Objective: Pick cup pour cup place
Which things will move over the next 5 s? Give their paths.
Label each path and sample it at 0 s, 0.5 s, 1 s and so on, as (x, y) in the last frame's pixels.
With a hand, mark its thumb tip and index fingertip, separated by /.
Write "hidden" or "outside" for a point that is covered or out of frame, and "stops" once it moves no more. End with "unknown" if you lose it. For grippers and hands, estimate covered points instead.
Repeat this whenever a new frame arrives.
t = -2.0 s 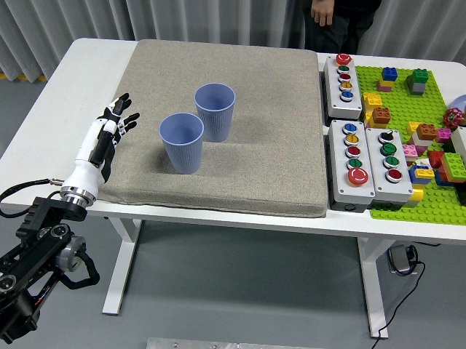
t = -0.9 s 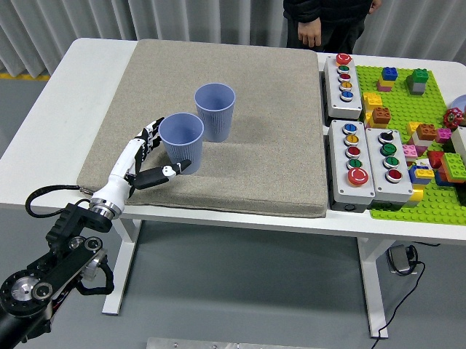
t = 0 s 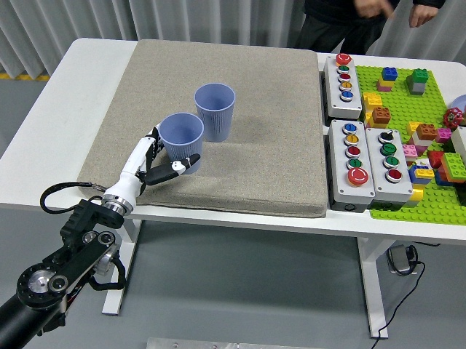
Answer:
blue ribbed plastic cup: (182, 142) (183, 142) (184, 142) (186, 142) (188, 145) (184, 139) (175, 114) (177, 90) (179, 84) (182, 79) (184, 75)
white and black robot hand: (199, 156)/(173, 120) (205, 151)/(178, 112) (207, 148)/(181, 111) (208, 150)/(184, 122) (210, 152)/(186, 129) (207, 144)/(182, 122) (198, 123)/(173, 95) (199, 103)/(175, 69) (200, 100)/(179, 62) (202, 100)/(186, 58) (201, 99)/(190, 54)
human hand on the left: (384, 14)/(392, 17) outside (299, 18)/(303, 12) outside (386, 25)/(379, 31) (342, 17)/(336, 20) (307, 23)/(300, 23) (287, 33)/(280, 32) (294, 38)/(287, 35) (311, 22)/(304, 20) (304, 11)/(298, 10)
human hand on the right: (411, 24)/(417, 26) (440, 13)/(446, 13) outside outside (421, 26)/(427, 30) outside (379, 25)/(385, 29) (373, 16)/(379, 20) (372, 14)/(375, 16) (380, 12)/(384, 14) (379, 10)/(385, 13)

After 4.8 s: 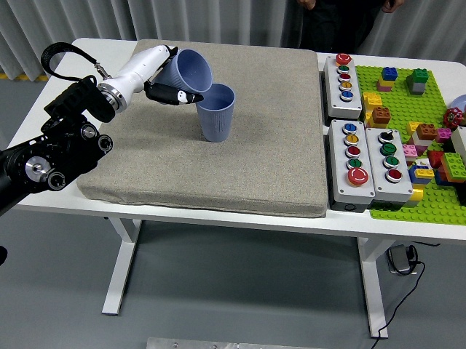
blue ribbed plastic cup: (183, 75) (186, 76) (187, 75) (187, 72) (190, 69) (194, 70) (197, 72) (194, 67) (181, 58) (152, 52) (142, 79)
white and black robot hand: (202, 97)/(189, 54) (199, 101)/(192, 55) (196, 102)/(194, 55) (195, 99)/(195, 51) (195, 96)/(199, 47) (196, 95)/(204, 47) (197, 96)/(207, 48) (201, 92)/(203, 43) (201, 77)/(183, 34) (174, 52)/(141, 33) (168, 80)/(133, 62)
human hand on the left: (313, 9)/(307, 8) (290, 13)/(284, 12) (260, 18)/(253, 17) (229, 20)/(224, 21) (227, 23)/(224, 27) (221, 33)/(217, 38) (199, 31)/(194, 36) (193, 28)/(189, 33) (194, 32)/(190, 36) (194, 35)/(189, 38) (196, 36)/(190, 39)
human hand on the right: (383, 9)/(388, 12) (373, 10)/(379, 14) (351, 10)/(356, 14) (321, 17)/(325, 22) (318, 38)/(323, 43) (319, 50)/(326, 52) (309, 48)/(316, 51) (302, 47)/(309, 50) stops

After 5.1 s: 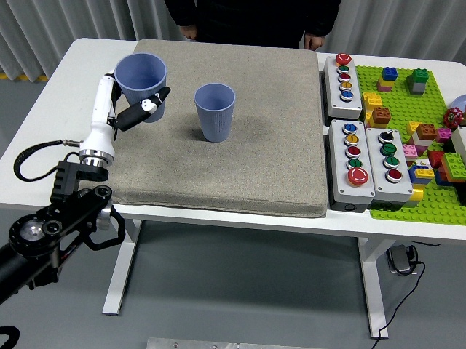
blue ribbed plastic cup: (142, 86) (152, 123) (156, 134) stops
white and black robot hand: (169, 89)/(133, 68) (177, 123)/(145, 105) (180, 134)/(149, 117) (181, 135)/(149, 119) (178, 138)/(146, 121) (172, 143)/(138, 120) (160, 143)/(126, 114) (148, 128)/(117, 100) (126, 110)/(112, 94) (111, 96)/(107, 89) (109, 89)/(105, 82)
human hand on the left: (196, 36)/(191, 39) (196, 37)/(191, 40) (197, 38)/(191, 41) (197, 38)/(191, 41) (201, 25)/(198, 32) (225, 26)/(222, 35) (240, 35)/(239, 43) stops

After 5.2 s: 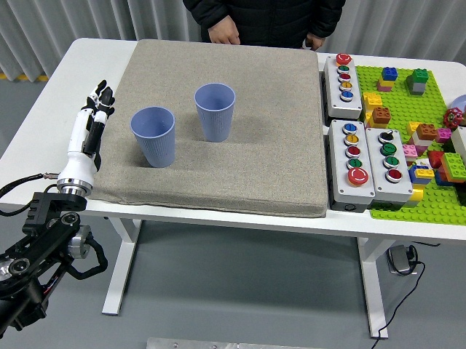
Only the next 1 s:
robot's left hand: (114, 92) (112, 90) (109, 83)

